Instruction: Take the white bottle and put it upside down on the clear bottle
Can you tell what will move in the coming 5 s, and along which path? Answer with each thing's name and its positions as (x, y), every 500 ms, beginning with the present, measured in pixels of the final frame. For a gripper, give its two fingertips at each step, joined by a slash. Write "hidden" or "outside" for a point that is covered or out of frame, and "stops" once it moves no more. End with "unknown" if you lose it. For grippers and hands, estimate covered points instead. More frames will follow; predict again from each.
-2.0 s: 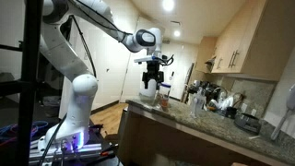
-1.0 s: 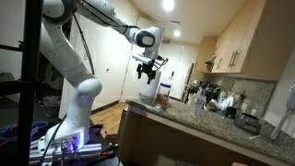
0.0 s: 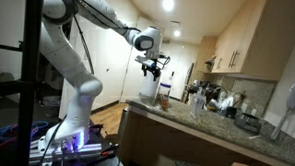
gripper: (155, 81)/(146, 77) (159, 79)/(149, 76) (167, 89)/(156, 87) (168, 88)/(157, 86) (168, 92)/(157, 89) (167, 88)/(156, 87) (165, 88)/(155, 87) (163, 89)/(152, 87) (163, 89)/(152, 87) (157, 89)/(147, 88) (163, 91)/(153, 90)

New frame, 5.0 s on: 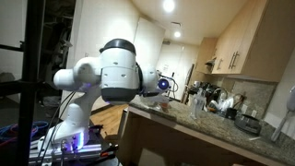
gripper: (163, 91)/(153, 90) (167, 94)/(157, 93) (168, 97)/(158, 96) (167, 96)/(157, 96) (166, 97)/(156, 96) (167, 97)/(157, 96) (171, 98)/(162, 97) (171, 98)/(162, 97) (169, 98)/(163, 97) (168, 97)/(163, 96) (174, 82)/(169, 80)

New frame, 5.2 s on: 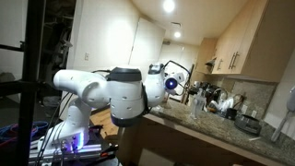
gripper: (175, 78)/(170, 76) (178, 78)/(174, 74) (178, 78)/(175, 74) (184, 79)/(183, 73) (185, 86)/(185, 81) (184, 88)/(185, 83) (175, 94)/(179, 90) (174, 95)/(179, 91) (174, 93)/(179, 91) stops

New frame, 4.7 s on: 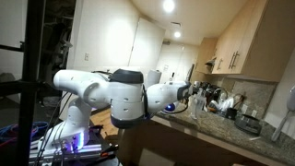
gripper: (175, 92)/(180, 92) (175, 91)/(180, 92) (175, 94)/(180, 95) (180, 98)/(186, 99) (181, 98)/(186, 99) (179, 98)/(184, 100) (179, 102)/(184, 104) (178, 103)/(183, 104) (177, 103)/(183, 105) (182, 104)/(188, 106) (183, 103)/(189, 105)

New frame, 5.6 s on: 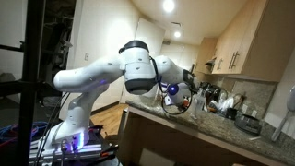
gripper: (179, 106)/(184, 109) (178, 108)/(183, 110) (185, 105)/(191, 106) (186, 102)/(192, 102) (178, 95)/(183, 95) (173, 96)/(178, 98) (174, 99)/(178, 102) (182, 104)/(187, 107) (181, 106)/(186, 109) (179, 101)/(184, 103) (176, 100)/(181, 102)

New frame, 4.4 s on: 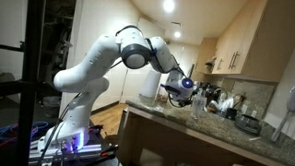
gripper: (180, 101)/(185, 104) (177, 100)/(182, 103) (173, 98)/(178, 99) (156, 79)/(161, 79) (157, 78)/(161, 79) (158, 78)/(162, 78) (159, 79)/(163, 79) (163, 78)/(167, 78) (164, 79)/(168, 79) (162, 81)/(166, 82) (159, 82)/(166, 82)

